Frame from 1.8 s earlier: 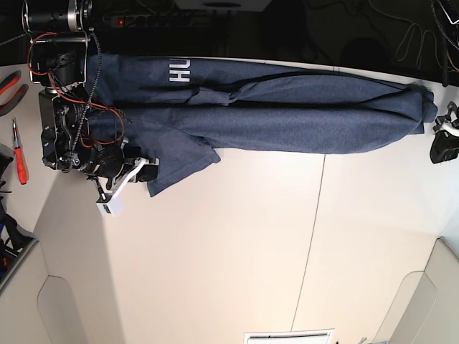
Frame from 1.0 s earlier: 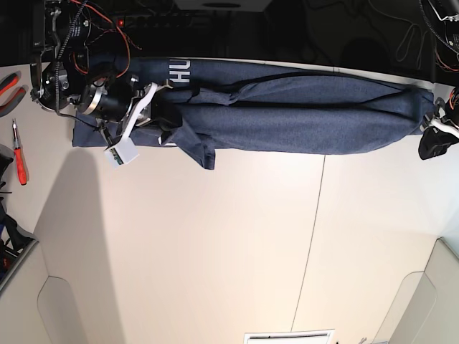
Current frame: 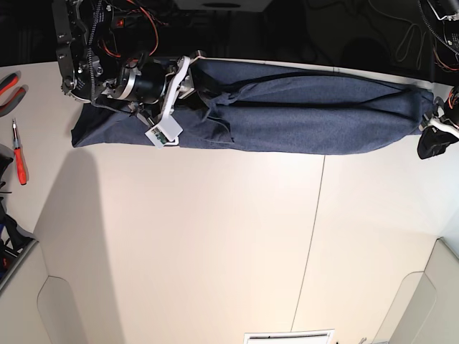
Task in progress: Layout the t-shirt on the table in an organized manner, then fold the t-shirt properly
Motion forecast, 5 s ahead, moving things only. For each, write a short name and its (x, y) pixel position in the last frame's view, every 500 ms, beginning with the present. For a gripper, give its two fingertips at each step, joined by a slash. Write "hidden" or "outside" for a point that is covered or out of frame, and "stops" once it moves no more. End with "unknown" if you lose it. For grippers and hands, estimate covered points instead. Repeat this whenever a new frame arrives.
robot's left gripper: (429, 151)/(417, 153) (429, 154)/(417, 157) (427, 154)/(416, 156) (427, 156)/(416, 159) (414, 153)/(403, 157) (424, 153)/(413, 157) (449, 124)/(437, 131) (442, 107)/(436, 118) (449, 107)/(439, 119) (426, 119)/(418, 131) (415, 119)/(411, 126)
robot's right gripper: (215, 96)/(201, 104) (193, 128)/(190, 129) (139, 102)/(139, 102) (144, 114)/(144, 114) (160, 150)/(150, 153) (210, 126)/(201, 132) (219, 104)/(210, 110) (211, 99)/(202, 106) stops

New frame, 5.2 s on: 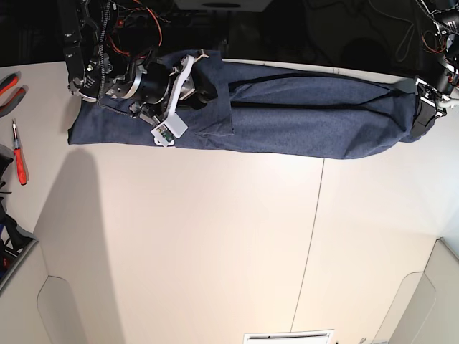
navy blue t-shirt: (240, 107) (227, 108) (203, 108) (194, 108) (192, 108) (192, 108) (192, 108) (192, 108) (192, 108) (195, 112) (199, 117)
robot's left gripper: (413, 129)/(412, 130) (375, 146)/(375, 146) (296, 136)/(295, 136) (269, 134)/(269, 134) (274, 139)/(269, 141) (286, 141)/(282, 143) (290, 143)/(285, 145) (290, 142)/(285, 144) (290, 143)/(285, 145) (290, 143)/(285, 145) (302, 128)/(299, 129)
robot's right gripper: (211, 99)/(202, 105) (212, 102)/(203, 108) (212, 102)/(203, 109) (212, 103)/(203, 110) (216, 105)/(207, 112) (142, 175)/(117, 185) (55, 157)/(37, 155) (71, 120)/(57, 115) (82, 97)/(66, 91) (99, 96)/(84, 91) (91, 118)/(90, 118)

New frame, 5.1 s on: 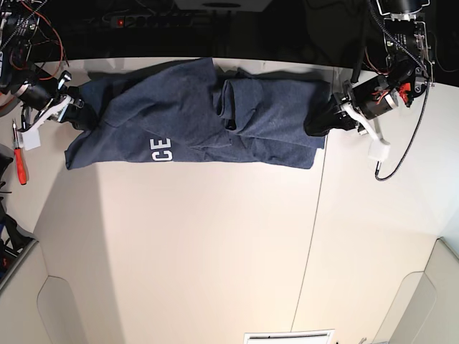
navy blue t-shirt: (199, 118) (231, 122) (263, 125) (266, 127) (269, 126) (274, 123) (276, 122) (276, 122) (277, 122) (280, 125) (300, 133)
robot's left gripper: (308, 126)/(307, 126) (299, 120)/(299, 120) (297, 120)/(296, 120) (296, 140)/(296, 140) (339, 161)/(339, 161) (338, 158)/(338, 158) (343, 166)/(343, 166) (297, 154)/(296, 153) (256, 121)/(256, 121) (287, 94)/(286, 94) (338, 112)/(337, 111)
robot's right gripper: (90, 127)/(89, 127) (159, 142)/(158, 142) (285, 134)/(283, 135) (295, 138)/(293, 139) (306, 131)/(305, 132) (335, 126)/(324, 135) (358, 131)/(348, 143) (242, 214)/(242, 214) (255, 147)/(255, 147) (280, 104)/(280, 104) (273, 97)/(273, 97)

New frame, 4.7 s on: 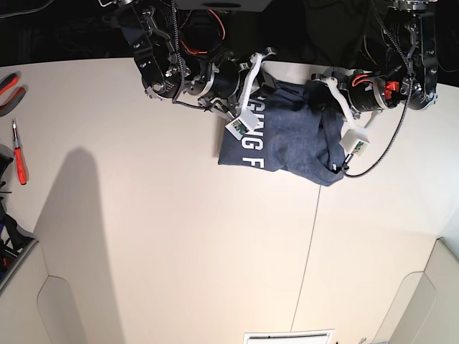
navy blue t-shirt: (283, 130) (311, 136) (328, 140) (328, 139) (261, 165) (154, 203) (143, 204) (137, 204) (121, 202) (99, 196) (96, 192)
robot's left gripper: (313, 101)/(312, 101) (355, 119)/(354, 118) (400, 172)/(399, 172) (414, 173)/(413, 173) (416, 172)/(415, 172) (412, 178)/(411, 178) (412, 178)/(411, 178) (404, 181)/(403, 181) (401, 180)/(400, 180) (398, 181)/(397, 181) (401, 194)/(400, 194)
robot's right gripper: (272, 94)/(271, 94) (273, 101)/(273, 101) (279, 119)/(279, 119) (341, 153)/(341, 153) (270, 147)/(270, 147) (135, 182)/(135, 182) (146, 201)/(146, 201) (148, 240)/(148, 240) (136, 222)/(136, 222) (88, 209)/(88, 209) (82, 266)/(82, 266)

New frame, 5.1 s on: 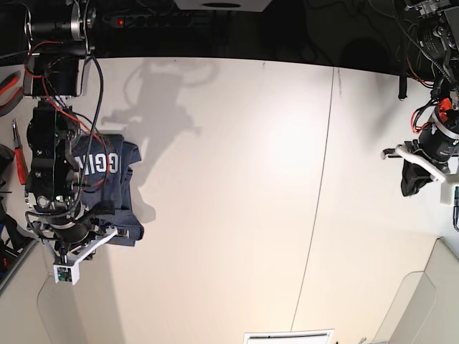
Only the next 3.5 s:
robot's left gripper: (400, 189)/(399, 189) (410, 139)/(409, 139) (404, 43)/(404, 42) outside outside (294, 9)/(293, 8) (295, 15)/(294, 15) (302, 16)/(302, 16)
robot's right gripper: (84, 258)/(84, 258) (61, 166)/(61, 166) (87, 60)/(86, 61) outside outside (164, 5)/(164, 5) (172, 12)/(172, 12) (171, 14)/(171, 14)

